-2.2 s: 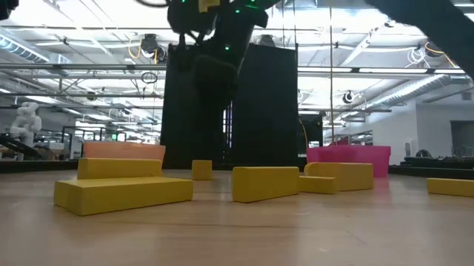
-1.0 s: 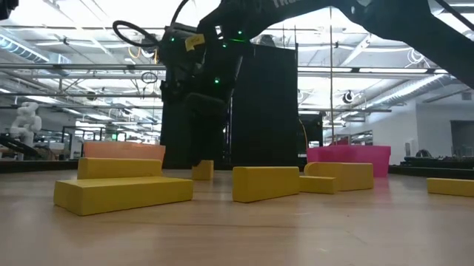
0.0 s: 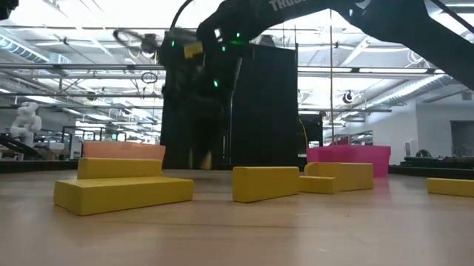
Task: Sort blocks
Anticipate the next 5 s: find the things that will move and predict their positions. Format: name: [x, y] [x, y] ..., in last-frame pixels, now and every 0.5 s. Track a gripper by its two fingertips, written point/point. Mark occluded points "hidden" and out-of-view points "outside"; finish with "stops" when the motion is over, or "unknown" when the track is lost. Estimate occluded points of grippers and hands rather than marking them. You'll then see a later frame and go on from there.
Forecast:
small yellow block: [201, 159] [161, 81] [149, 89] [157, 69] [185, 43] [212, 20] [232, 1] hidden hidden hidden hidden
robot's left gripper: outside [32, 3]/outside [59, 2]/outside [115, 13]/outside [126, 24]/[138, 15] outside [219, 1]/outside [225, 11]/outside outside outside outside
robot's right gripper: [196, 159]/[198, 159] [154, 75]/[158, 81] [145, 79]/[149, 85] [151, 67]/[154, 74] [181, 32]/[182, 38] [214, 16]/[215, 22] outside/[233, 2] outside outside outside outside

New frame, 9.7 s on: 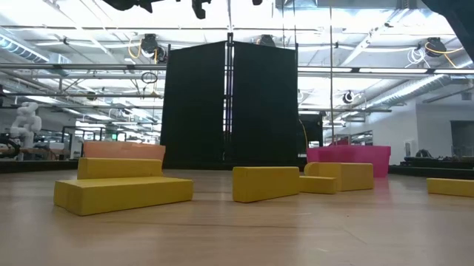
small yellow block: hidden hidden hidden hidden hidden [249, 122] [204, 160] [180, 172] stops
robot's left gripper: outside outside outside outside outside outside [224, 57]/[227, 51] [189, 89]/[189, 72] [195, 88]/[194, 67] [177, 104]/[165, 87] [203, 111]/[207, 91]
robot's right gripper: outside outside outside outside outside outside [290, 22]/[289, 33] [296, 25]/[295, 35] stops

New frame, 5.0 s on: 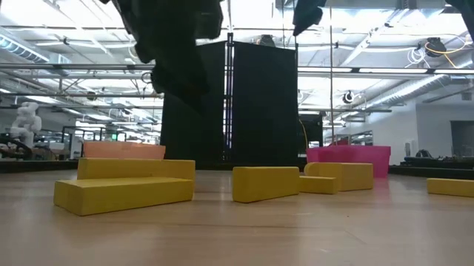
small yellow block: [179, 173] [179, 173] [179, 173] [179, 173] [179, 173] [177, 171] [214, 109] [186, 47] [159, 73] [139, 102] [137, 119]
robot's left gripper: [203, 111]/[207, 91] [163, 140]/[183, 125] [168, 142]/[187, 125] [170, 155]/[186, 146] [173, 174]/[190, 166] [162, 188]/[172, 186] [210, 126]/[219, 119] [194, 39]/[201, 35] [156, 84]/[163, 83] [141, 103]/[149, 102] [138, 129]/[146, 127]
robot's right gripper: [294, 25]/[295, 36] [295, 25]/[296, 36] [294, 25]/[296, 36] [294, 25]/[296, 36] [295, 25]/[296, 36] [295, 25]/[296, 36] [296, 29]/[297, 37] outside outside outside outside/[359, 7]

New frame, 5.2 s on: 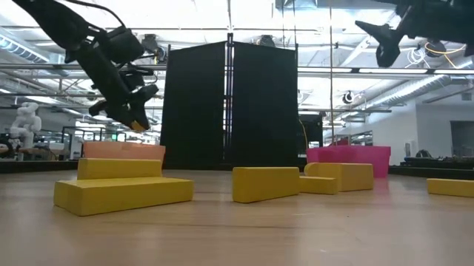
small yellow block: [138, 126] [121, 140] hidden hidden hidden hidden hidden hidden hidden hidden hidden
flat yellow block: hidden hidden hidden hidden hidden hidden hidden [150, 171] [147, 145] [141, 103] [130, 120]
robot's left gripper: [139, 131]/[147, 129] [119, 143]/[129, 143] [147, 126]/[158, 121] [170, 102]/[156, 97] [157, 148]/[123, 150] [155, 158]/[112, 163] [145, 188]/[101, 191] [135, 189]/[118, 191] [182, 129]/[184, 130] [141, 103]/[148, 105] [140, 133]/[147, 133]
robot's right gripper: outside/[354, 21] [361, 6]/[352, 28] [360, 8]/[351, 33] [357, 16]/[350, 40] [356, 22]/[350, 47] [359, 19]/[351, 45] [359, 20]/[351, 45] [358, 25]/[351, 50] [357, 28]/[351, 53] stops

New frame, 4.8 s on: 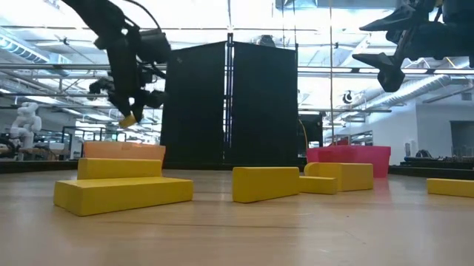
robot's left gripper: [131, 120]/[138, 122] [138, 148]/[145, 149] [137, 153]/[150, 154] [157, 121]/[174, 119] [228, 68]/[238, 62] [269, 82]/[283, 65] [296, 96]/[315, 79] [302, 118]/[324, 102] [300, 122]/[323, 106] [300, 133]/[328, 118] [300, 165]/[329, 153]
robot's right gripper: [357, 31]/[351, 55] [358, 31]/[351, 55] [358, 31]/[351, 55] [355, 33]/[350, 56] [352, 38]/[349, 60] [352, 38]/[349, 60] [352, 46]/[350, 68] [351, 60]/[353, 80] outside outside outside

